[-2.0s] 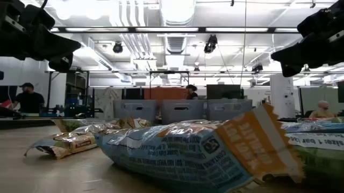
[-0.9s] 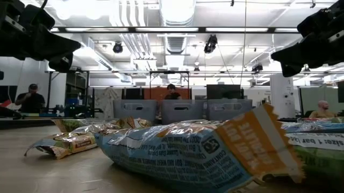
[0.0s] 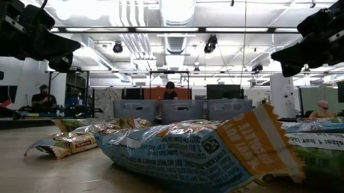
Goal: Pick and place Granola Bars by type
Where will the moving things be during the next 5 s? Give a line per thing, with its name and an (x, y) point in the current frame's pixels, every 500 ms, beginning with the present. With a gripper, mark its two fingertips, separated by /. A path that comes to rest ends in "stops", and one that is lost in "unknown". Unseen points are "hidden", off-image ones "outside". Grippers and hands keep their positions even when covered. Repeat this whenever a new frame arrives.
robot's left gripper: (79, 50)/(79, 50) (79, 50)/(79, 50) (79, 50)/(79, 50) (79, 50)/(79, 50) (79, 50)/(79, 50) (82, 25)/(82, 24) (81, 6)/(81, 6) outside outside outside outside
robot's right gripper: (272, 57)/(272, 57) (272, 57)/(272, 57) (272, 57)/(272, 57) (272, 57)/(272, 57) (271, 54)/(271, 54) (270, 34)/(270, 34) (272, 17)/(272, 17) outside outside outside outside

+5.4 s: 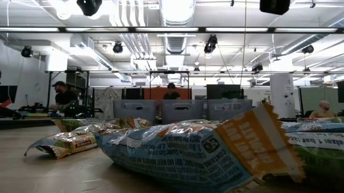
robot's right gripper: outside (276, 2)/(276, 2) (282, 32)/(282, 32) (300, 45)/(300, 45) (309, 67)/(309, 67) (316, 78)/(316, 78) (332, 89)/(334, 89) (329, 99)/(335, 100) (327, 110)/(335, 111) (326, 120)/(336, 122) (328, 127)/(338, 128)

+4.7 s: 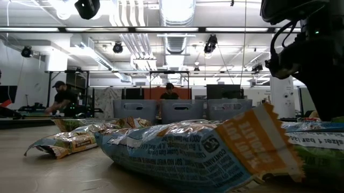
blue granola bar: (329, 128) (329, 128) (329, 128) (329, 128) (329, 128) (332, 127) (333, 121) (313, 99) (294, 76) (259, 55) (223, 42)
robot's right gripper: (327, 122)/(337, 123) (325, 128)/(335, 130) (327, 132)/(337, 134) (328, 140)/(339, 140) (335, 141)/(342, 141) (338, 141)/(341, 141) (337, 134)/(340, 134) (317, 114)/(319, 115) (277, 86)/(279, 88) (235, 59)/(237, 63) (205, 45)/(207, 48)

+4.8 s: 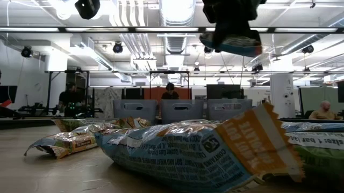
blue granola bar: (232, 43) (210, 41) (198, 39) (187, 33) (174, 32) (158, 39) (146, 58) (143, 76) (143, 84) (145, 86) (145, 90)
robot's right gripper: (214, 48)/(216, 51) (196, 42)/(198, 45) (185, 37)/(186, 40) (179, 34)/(181, 37) (169, 24)/(170, 27) (151, 32)/(152, 35) (140, 55)/(141, 58) (135, 75)/(137, 77) (141, 83)/(143, 85) stops

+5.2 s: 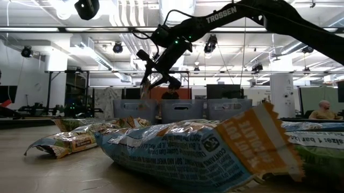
robot's right gripper: (141, 84)/(147, 89) (140, 83)/(149, 90) (138, 80)/(146, 87) (140, 81)/(142, 84) (143, 83)/(143, 83) (146, 53)/(146, 53) (158, 12)/(158, 12) outside outside outside outside

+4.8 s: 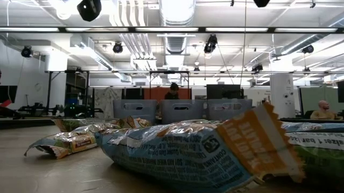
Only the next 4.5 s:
robot's left gripper: outside outside outside outside outside (141, 1)/outside (135, 16)/(132, 1) (121, 41)/(116, 28) (115, 61)/(109, 50) (114, 66)/(108, 58)

